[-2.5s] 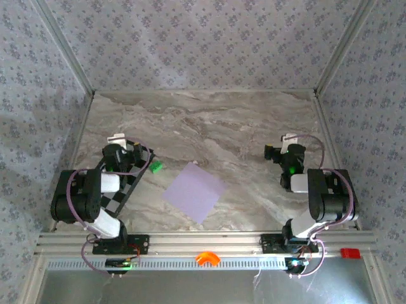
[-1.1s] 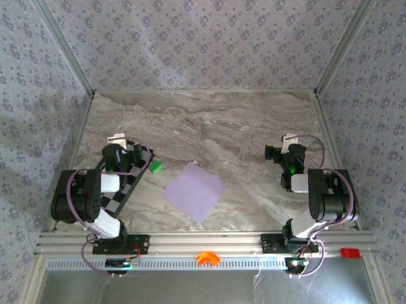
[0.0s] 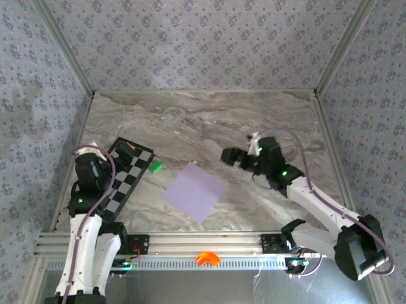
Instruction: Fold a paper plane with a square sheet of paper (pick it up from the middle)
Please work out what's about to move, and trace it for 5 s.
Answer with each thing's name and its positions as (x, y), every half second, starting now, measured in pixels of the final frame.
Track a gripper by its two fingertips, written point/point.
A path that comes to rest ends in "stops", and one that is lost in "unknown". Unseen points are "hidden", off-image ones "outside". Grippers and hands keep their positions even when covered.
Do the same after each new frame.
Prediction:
lilac paper sheet: (195, 192) (194, 192) (207, 181) (212, 178) (213, 179) (213, 180) (213, 181) (213, 181) (209, 183) (204, 186) (204, 186)
robot's left gripper: (110, 159)/(127, 146) (134, 177)/(147, 164) (147, 185)/(162, 175) (151, 185)/(170, 177) (144, 181)/(162, 173) (156, 187)/(175, 180) (180, 178)/(203, 175) (198, 179)/(220, 178) (193, 183)/(215, 185) (188, 183)/(210, 187) (192, 180)/(214, 180)
robot's right gripper: (223, 153)/(237, 158) (191, 202)/(207, 203) (210, 186)/(222, 189) (213, 177)/(226, 179) (213, 181)/(225, 182) (213, 184)/(226, 181) (240, 168)/(255, 175) (251, 169)/(266, 180) (251, 168)/(266, 178) stops

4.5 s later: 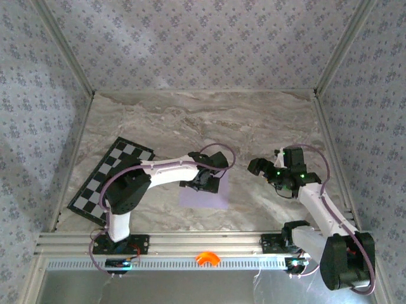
lilac paper sheet: (204, 186) (204, 186) (204, 186) (204, 186) (205, 186) (206, 185) (208, 183) (220, 178) (216, 181) (213, 183) (209, 184)
robot's left gripper: (188, 183)/(210, 187) (192, 180)/(214, 180) (192, 183)/(214, 183) (193, 184)/(214, 184) (193, 183)/(214, 184) (198, 184)/(210, 184) (201, 178)/(209, 178) (215, 176)/(220, 173) (211, 179)/(217, 176) (203, 183)/(213, 179) (195, 181)/(207, 178)
robot's right gripper: (250, 167)/(265, 177) (249, 167)/(264, 177) (247, 168)/(263, 178) (247, 169)/(263, 179) (247, 169)/(262, 180) (248, 170)/(264, 181) (249, 170)/(265, 181) (249, 164)/(263, 176) (246, 165)/(259, 177) (240, 166)/(253, 177) (237, 166)/(250, 175)

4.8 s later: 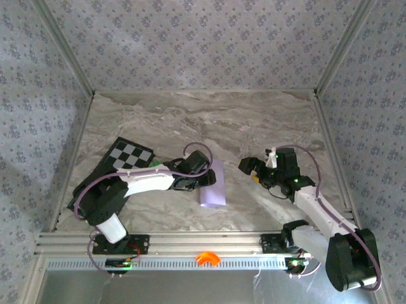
robot's left gripper: (199, 181)/(212, 178) (191, 184)/(202, 181) (190, 184)/(202, 181) (190, 184)/(202, 181) (189, 184)/(202, 181) (190, 184)/(203, 181) (195, 180)/(205, 177) (195, 185)/(204, 183) stops
robot's right gripper: (239, 166)/(252, 176) (233, 168)/(245, 176) (227, 177)/(233, 180) (221, 183)/(221, 183) (211, 183)/(211, 183) (213, 186)/(213, 186) (214, 186)/(214, 186) (214, 186)/(214, 186) (214, 186)/(215, 186) (236, 170)/(239, 171) (246, 176)/(249, 178)

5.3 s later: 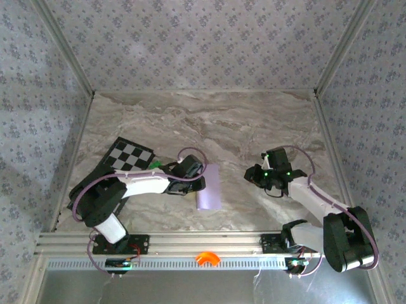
robot's right gripper: (245, 176)/(248, 178) (244, 176)/(248, 178) (241, 177)/(245, 179) (239, 179)/(243, 181) (239, 179)/(242, 181) (238, 179)/(242, 181) (235, 180)/(239, 182) (225, 180)/(225, 180) (234, 177)/(234, 178) stops

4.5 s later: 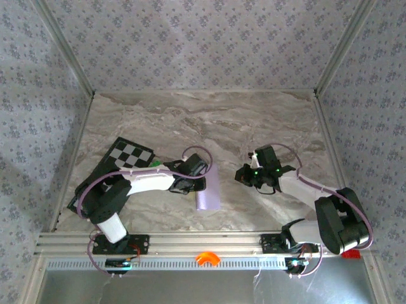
lilac paper sheet: (207, 187) (208, 187) (208, 187) (208, 187) (208, 187) (208, 187) (208, 187) (209, 187) (212, 186) stops
robot's left gripper: (195, 185)/(201, 184) (195, 185)/(202, 184) (195, 185)/(202, 184) (195, 185)/(202, 184) (195, 185)/(202, 185) (195, 185)/(202, 185) (195, 185)/(202, 185) (195, 184)/(204, 184) (194, 176)/(206, 174) (202, 181)/(213, 180) (203, 182)/(211, 182)
robot's right gripper: (235, 178)/(236, 178) (235, 178)/(236, 178) (233, 178)/(233, 179) (230, 181)/(231, 182) (227, 183)/(228, 183) (216, 183)/(216, 183) (211, 185)/(212, 185) (215, 187)/(215, 187) (219, 185)/(220, 185) stops

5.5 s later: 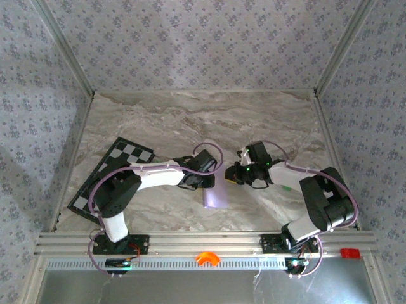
robot's right gripper: (224, 177)/(226, 178) (232, 176)/(234, 177) (233, 178)/(235, 179) (233, 179)/(234, 180) (231, 180)/(233, 181) (229, 181)/(231, 182) (226, 182)/(226, 182) (249, 173)/(249, 173) (226, 180)/(226, 180) (219, 184)/(220, 184) (218, 184)/(219, 184)

